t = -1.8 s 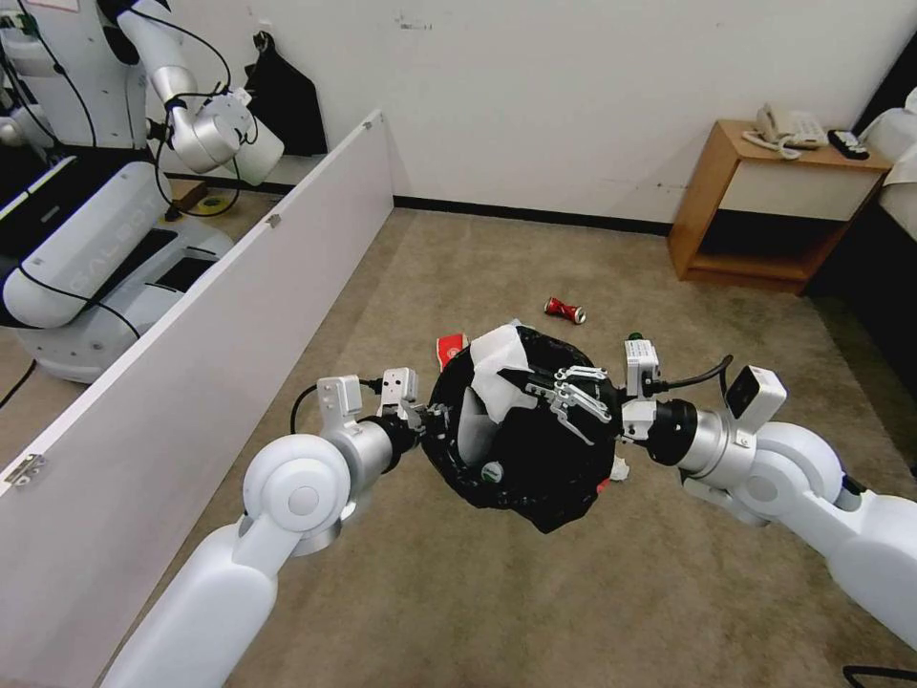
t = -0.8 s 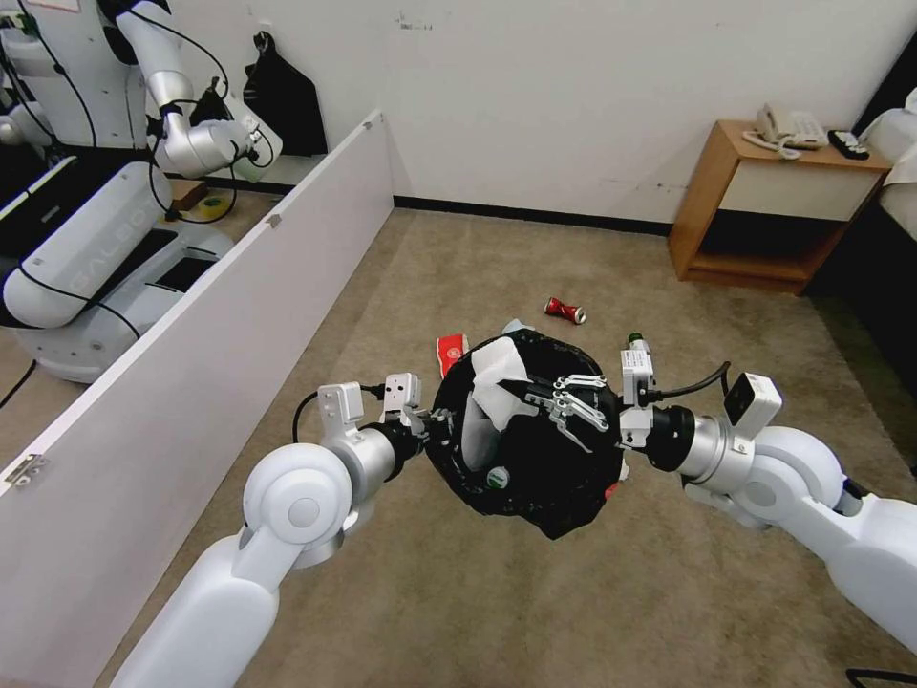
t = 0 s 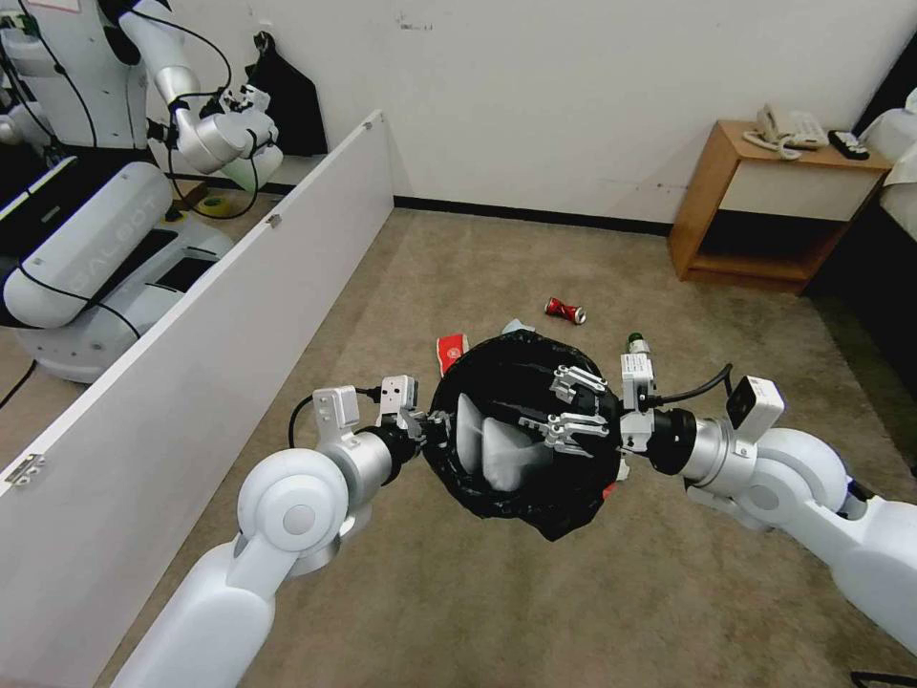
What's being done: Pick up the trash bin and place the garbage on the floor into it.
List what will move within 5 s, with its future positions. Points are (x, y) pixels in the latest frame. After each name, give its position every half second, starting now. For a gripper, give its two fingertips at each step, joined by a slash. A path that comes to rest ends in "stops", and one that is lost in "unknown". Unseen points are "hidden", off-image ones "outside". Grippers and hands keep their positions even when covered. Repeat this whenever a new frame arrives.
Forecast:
trash bin with black liner: (524, 434) (524, 436) (514, 449) (487, 458) (436, 454) (386, 451) (364, 454) (363, 453) (367, 453) stops
white slipper: (513, 453) (509, 456) (499, 470) (474, 481) (426, 479) (379, 477) (358, 480) (356, 479) (359, 479) (362, 477) (366, 475)
crumpled white tissue: (615, 469) (615, 469) (615, 469) (615, 469) (615, 469) (615, 469) (615, 469) (615, 469) (615, 469) (614, 470) (621, 492)
robot's left gripper: (457, 411)/(457, 411) (456, 413)/(456, 413) (452, 421)/(452, 421) (424, 442)/(424, 442) (364, 447)/(364, 447) (316, 442)/(316, 442) (296, 448)/(296, 447) (292, 448)/(292, 448) (300, 443)/(300, 443) stops
robot's right gripper: (511, 368)/(500, 406) (523, 360)/(509, 418) (535, 347)/(520, 408) (550, 315)/(534, 376) (584, 286)/(558, 335) (625, 337)/(586, 369) (614, 367)/(571, 395) (638, 377)/(591, 404) (657, 380)/(606, 406) (645, 385)/(598, 410) (642, 386)/(595, 411)

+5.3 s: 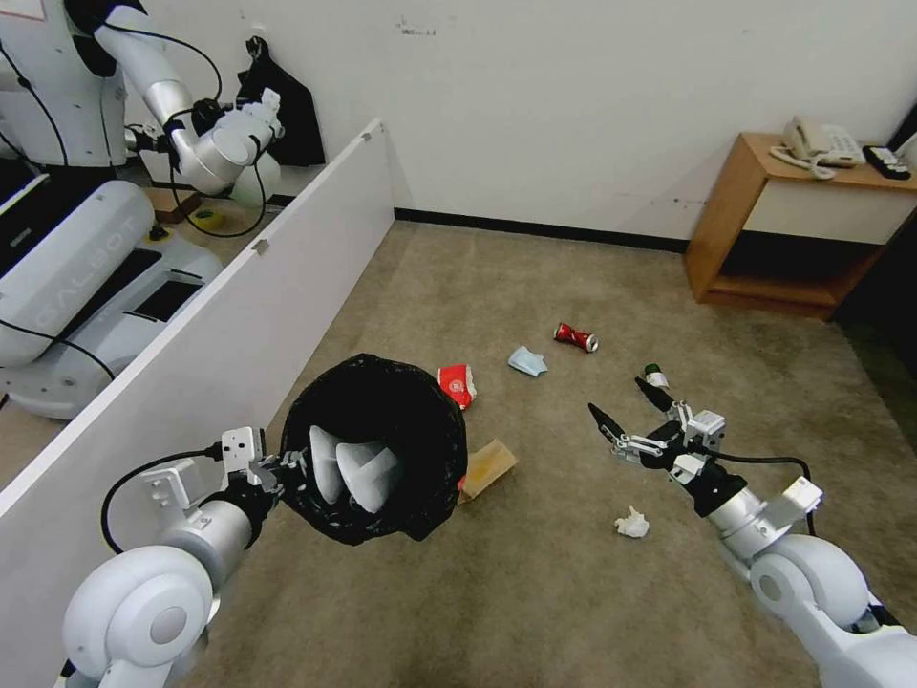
trash bin with black liner: (374, 449) (374, 448) (372, 447) (372, 446) (374, 445) (387, 444) (402, 444) stops
white slipper: (368, 474) (367, 473) (365, 473) (365, 473) (367, 471) (379, 469) (394, 468) stops
crumpled white tissue: (632, 523) (630, 519) (629, 517) (632, 537) (635, 546) stops
robot's left gripper: (308, 443)/(308, 443) (309, 440)/(309, 440) (306, 441)/(306, 441) (306, 442)/(306, 442) (304, 439)/(304, 439) (326, 442)/(326, 442) (347, 440)/(348, 440) stops
robot's right gripper: (640, 383)/(594, 408) (645, 380)/(599, 405) (645, 378)/(600, 404) (650, 375)/(606, 405) (675, 377)/(633, 409) (714, 410)/(682, 449) (734, 456)/(706, 494) (745, 479)/(718, 515) (733, 496)/(704, 531) (686, 499)/(661, 532) (656, 496)/(634, 528)

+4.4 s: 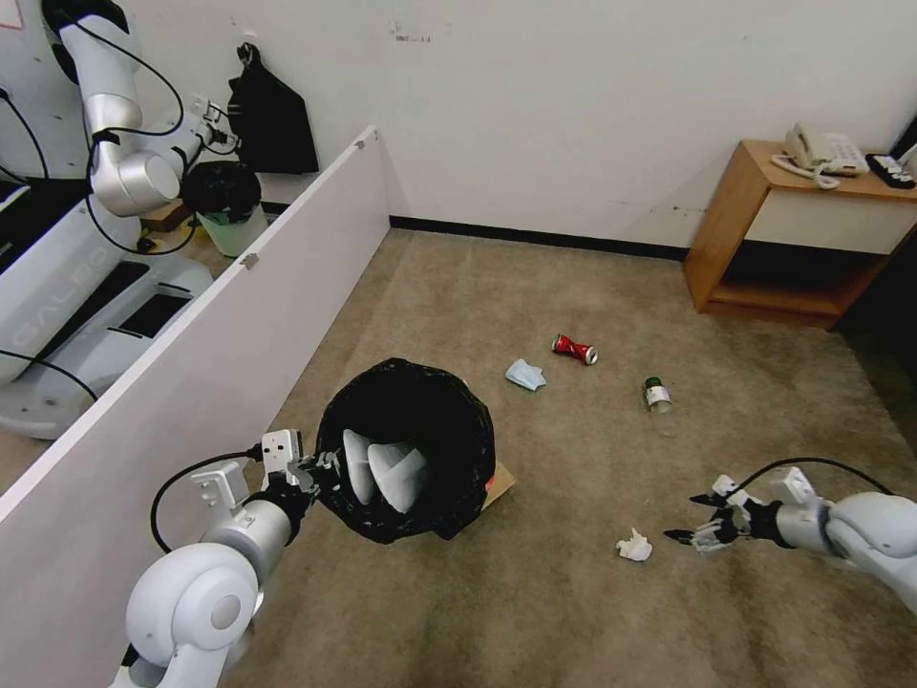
robot's right gripper: (696, 498)/(670, 531) (661, 494)/(638, 526) (656, 510)/(635, 541) (654, 516)/(634, 547) (646, 515)/(626, 546) (638, 519)/(619, 550) (632, 535)/(613, 566) (643, 537)/(624, 569) (646, 538)/(630, 561) (637, 544)/(633, 549) (633, 546)/(633, 546)

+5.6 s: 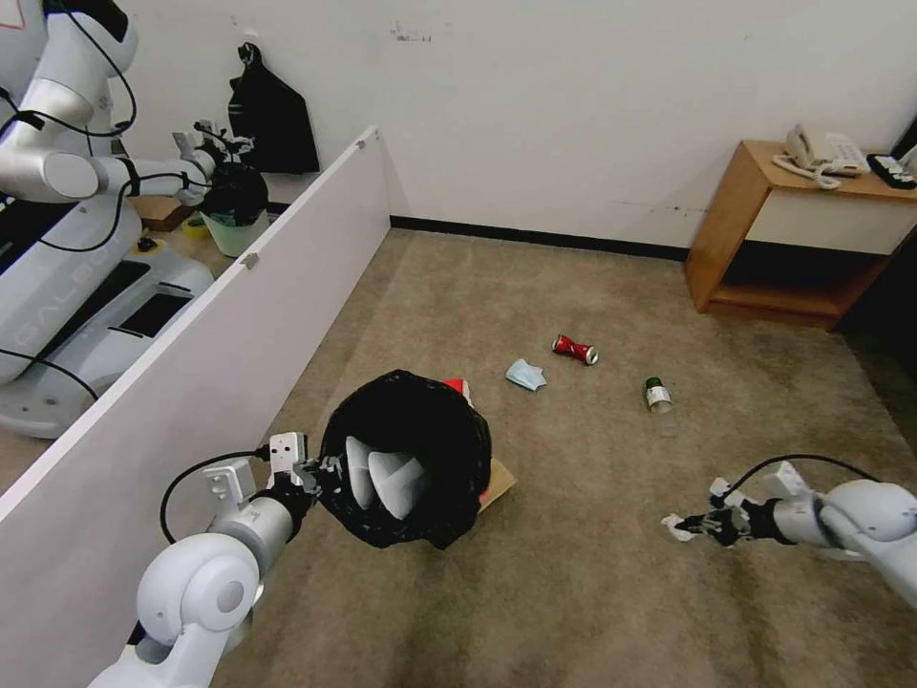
trash bin with black liner: (405, 459) (415, 466) (421, 457) (443, 431) (461, 423) (473, 425) (484, 427) (490, 428) (496, 430) (502, 427) (504, 426)
white slipper: (397, 483) (407, 487) (410, 479) (434, 451) (452, 442) (463, 443) (472, 445) (478, 448) (483, 450) (489, 449) (491, 447)
crumpled white tissue: (678, 527) (696, 467) (652, 383) (667, 284) (679, 200) (624, 218) (554, 261) (520, 303) (494, 345) (487, 358) (483, 364)
robot's left gripper: (343, 448)/(343, 448) (354, 450)/(354, 450) (358, 436)/(359, 436) (385, 407)/(385, 407) (401, 402)/(402, 402) (413, 403)/(414, 403) (425, 402)/(425, 402) (421, 402)/(421, 402) (434, 406)/(434, 406) stops
robot's right gripper: (678, 525)/(678, 525) (699, 472)/(699, 472) (658, 381)/(658, 381) (668, 287)/(668, 287) (694, 196)/(694, 196) (610, 189)/(610, 189) (556, 261)/(556, 261) (524, 314)/(523, 315) (505, 346)/(505, 346) (497, 358)/(497, 359) (493, 364)/(493, 365)

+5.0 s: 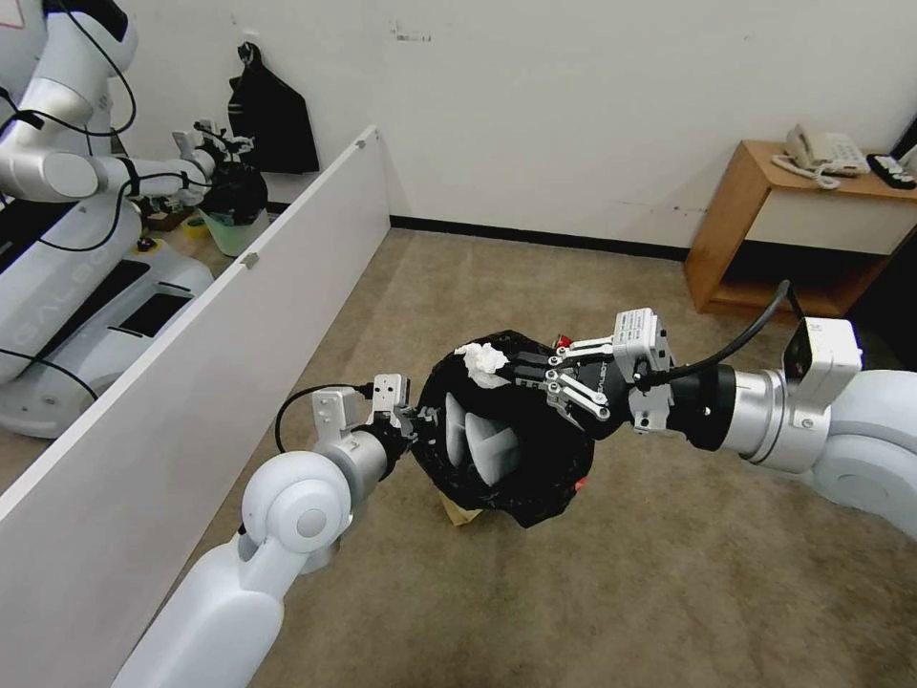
trash bin with black liner: (504, 426) (502, 427) (498, 426) (498, 427) (482, 432) (462, 438) (439, 443) (408, 443) (377, 452) (351, 461) (348, 463)
white slipper: (491, 447) (490, 448) (487, 447) (487, 448) (471, 454) (450, 462) (428, 468) (398, 469) (369, 477) (345, 484) (342, 486)
crumpled white tissue: (483, 364) (485, 371) (490, 391) (519, 440) (509, 455) (488, 459) (466, 462) (437, 460) (407, 466) (382, 471) (380, 473)
robot's left gripper: (441, 404)/(441, 404) (440, 404)/(440, 404) (436, 403)/(436, 403) (436, 405)/(437, 405) (436, 406)/(436, 406) (413, 411)/(413, 411) (376, 427)/(376, 427) (343, 429)/(343, 429) (291, 442)/(291, 442) (282, 450)/(282, 450) (279, 452)/(280, 452)
robot's right gripper: (493, 364)/(493, 365) (495, 365)/(492, 374) (505, 352)/(486, 409) (509, 347)/(487, 417) (511, 347)/(488, 417) (524, 317)/(492, 395) (544, 294)/(505, 364) (553, 305)/(508, 367) (552, 323)/(507, 379) (550, 327)/(504, 383) (545, 328)/(500, 385)

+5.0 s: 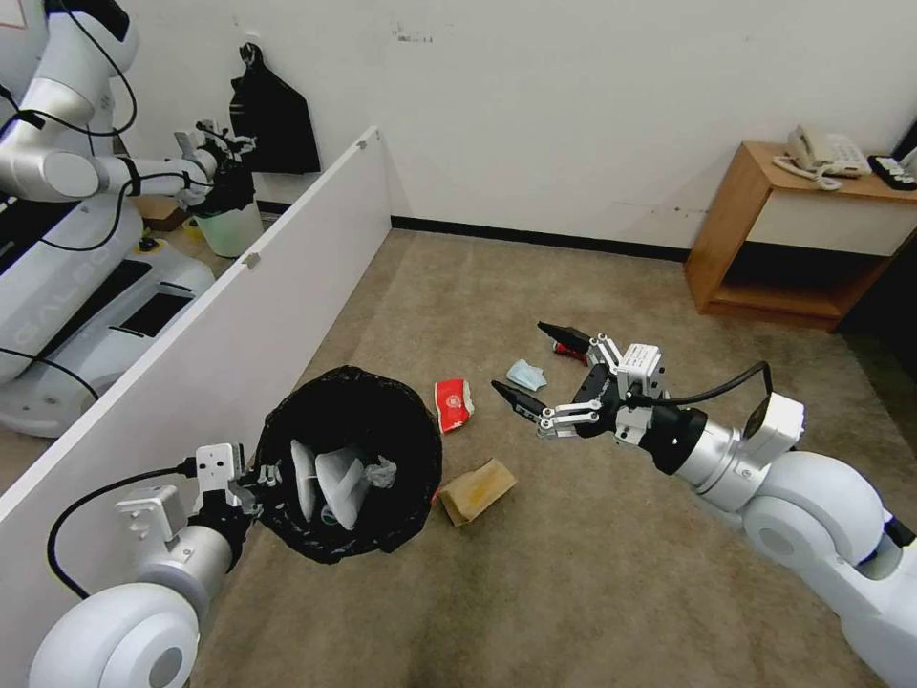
trash bin with black liner: (348, 463) (350, 464) (355, 467) (361, 465) (368, 462) (373, 460) stops
white slipper: (342, 486) (342, 487) (350, 487) (356, 485) (362, 483) (367, 482) stops
crumpled white tissue: (380, 473) (378, 473) (385, 476) (392, 475) (398, 475) stops
robot's left gripper: (279, 452)/(280, 452) (281, 452)/(281, 452) (287, 454)/(287, 454) (286, 452)/(286, 452) (303, 444)/(304, 444) (313, 445)/(313, 445) stops
robot's right gripper: (545, 328)/(500, 385) (544, 329)/(499, 386) (546, 325)/(501, 383) (552, 324)/(511, 378) (577, 343)/(540, 388) (572, 347)/(536, 390) (571, 345)/(535, 388) (571, 345)/(536, 391) (561, 358)/(531, 404) (542, 399)/(518, 440) (542, 412)/(520, 454)

